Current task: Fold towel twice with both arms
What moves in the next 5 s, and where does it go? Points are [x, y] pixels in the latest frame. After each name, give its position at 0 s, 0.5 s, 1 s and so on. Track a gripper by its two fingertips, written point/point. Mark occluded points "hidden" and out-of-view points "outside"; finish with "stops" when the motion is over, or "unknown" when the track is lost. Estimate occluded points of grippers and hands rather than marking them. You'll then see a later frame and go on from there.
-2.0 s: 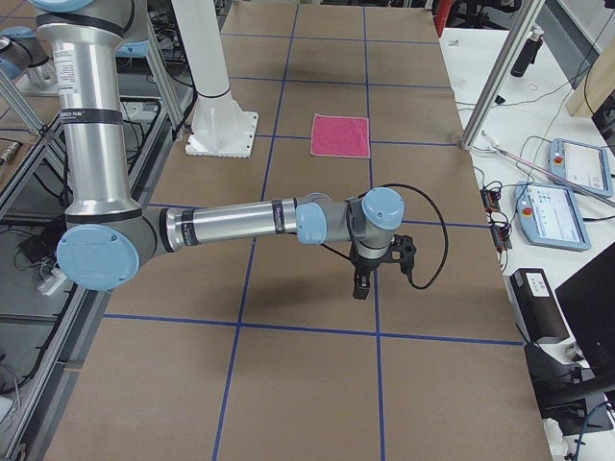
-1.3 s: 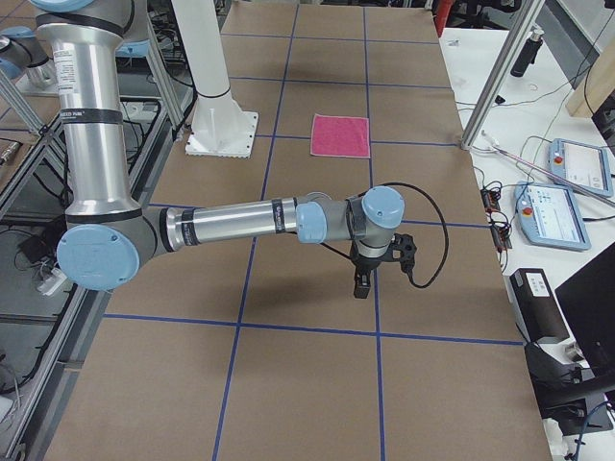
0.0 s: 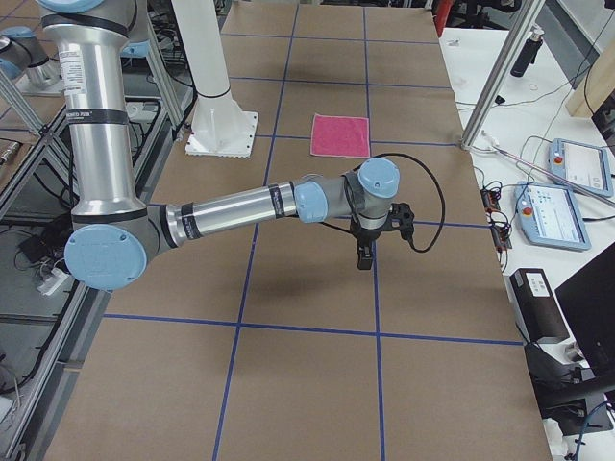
robot's left gripper: outside/[350, 4] outside/[351, 5] [350, 2]/[353, 8] [349, 9]/[351, 14] stops
robot's right gripper: [358, 237]/[361, 266] [348, 195]/[348, 221] [342, 165]/[338, 188] [331, 146]/[321, 166] [318, 134]/[305, 151] [319, 132]/[304, 147] [319, 136]/[306, 149] [319, 140]/[306, 151] [319, 143]/[308, 152] stops

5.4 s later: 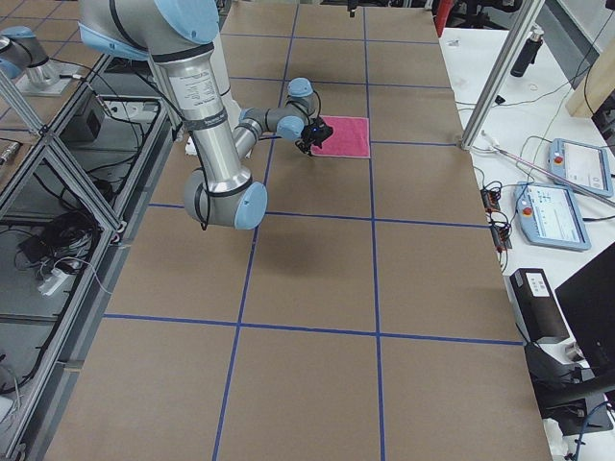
robot's left gripper: [349, 12]/[351, 18] [349, 12]/[351, 18] [349, 12]/[351, 18] [350, 13]/[353, 19] [356, 26]/[361, 31] [356, 54]/[363, 60] [336, 80]/[346, 86] [320, 98]/[331, 103] [311, 109]/[321, 113] [308, 113]/[316, 117] [306, 116]/[313, 119]
robot's right gripper: [320, 148]/[311, 155] [319, 149]/[312, 155] [316, 151]/[315, 152] [317, 150]/[317, 150] [316, 151]/[316, 151] [314, 151]/[314, 151] [313, 150]/[313, 150] [310, 149]/[310, 149] stops

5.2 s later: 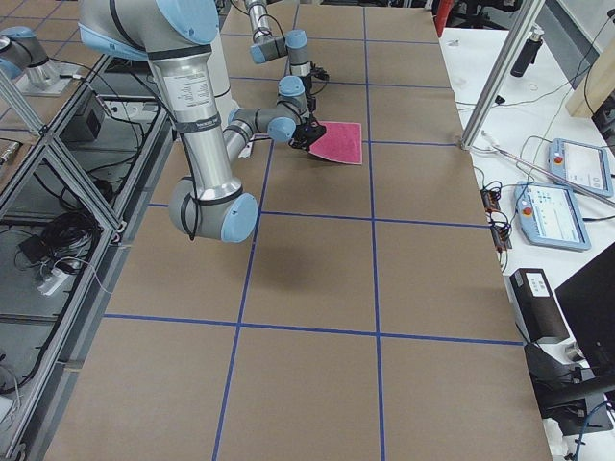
robot's left gripper: [305, 117]/[311, 120] [305, 118]/[309, 121] [304, 119]/[308, 121] [305, 120]/[307, 121] [306, 120]/[306, 120] [306, 120]/[306, 120] [305, 118]/[305, 118] [310, 113]/[310, 113] [326, 117]/[326, 117] [339, 118]/[339, 118] [348, 117]/[349, 117]
robot's right gripper: [308, 150]/[308, 150] [308, 150]/[308, 150] [308, 150]/[308, 150] [308, 150]/[308, 150] [308, 150]/[308, 150] [308, 150]/[308, 150] [306, 150]/[306, 150] [316, 147]/[316, 147] [331, 148]/[331, 148] [342, 150]/[342, 150] [347, 153]/[347, 153]

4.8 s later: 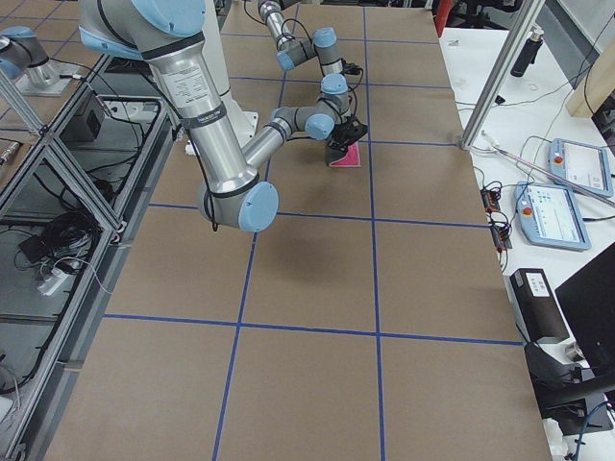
robot's left gripper: [345, 118]/[346, 118] [352, 116]/[352, 116] [354, 118]/[354, 118] [355, 119]/[355, 119] [354, 119]/[360, 120] [354, 110]/[367, 112] [356, 104]/[370, 105] stops
robot's right gripper: [346, 152]/[346, 152] [348, 153]/[348, 154] [350, 154]/[350, 154] [355, 155]/[352, 157] [365, 150]/[352, 159] [361, 146]/[343, 158] [344, 147]/[325, 158] [336, 154]/[321, 161] [339, 157]/[326, 164] [338, 159]/[329, 164] [333, 159]/[333, 160]

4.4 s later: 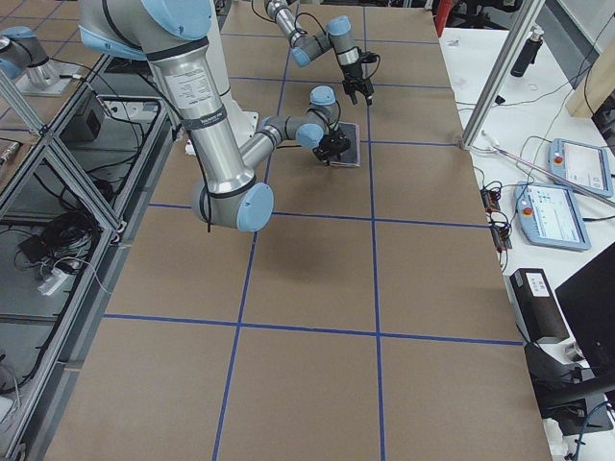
pink and grey towel: [344, 144] [344, 143] [344, 142] [336, 140] [326, 137] [322, 137] [319, 136] stops
robot's left gripper: [356, 104]/[370, 106] [357, 104]/[370, 106] [357, 103]/[370, 104] [355, 100]/[368, 101] [354, 100]/[367, 101] [353, 100]/[367, 101] [352, 101]/[365, 102] [339, 101]/[352, 102] [308, 108]/[321, 109] [287, 120]/[296, 122] [283, 125]/[292, 127]
robot's right gripper: [339, 159]/[328, 164] [333, 160]/[333, 161] [332, 155]/[332, 155] [317, 143]/[317, 144] [303, 135]/[302, 136] [296, 130]/[296, 131] [299, 127]/[291, 130] [318, 130]/[299, 139] [341, 139]/[323, 151] [347, 145]/[329, 157] [347, 146]/[329, 158]

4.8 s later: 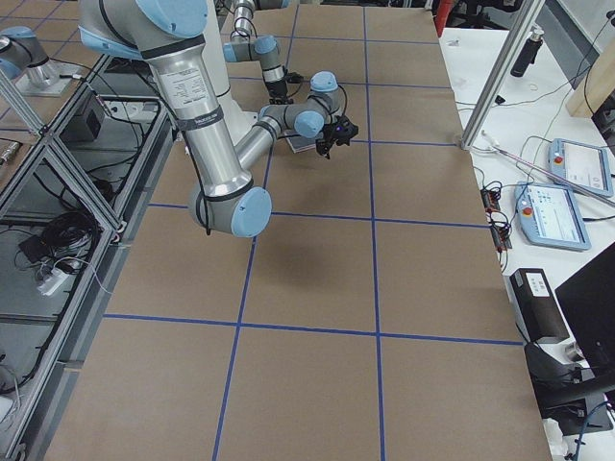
robot's left gripper: [284, 123]/[292, 125] [283, 128]/[292, 130] [285, 130]/[291, 132] [285, 132]/[291, 134] [288, 134]/[289, 134] [289, 133]/[289, 133] [289, 127]/[289, 127] [289, 119]/[289, 119] [294, 117]/[294, 117] [297, 116]/[297, 116] [305, 119]/[305, 119]
robot's right gripper: [347, 145]/[329, 158] [346, 147]/[328, 159] [345, 150]/[327, 162] [345, 153]/[327, 165] [344, 155]/[326, 167] [345, 155]/[327, 167] [347, 155]/[329, 167] stops

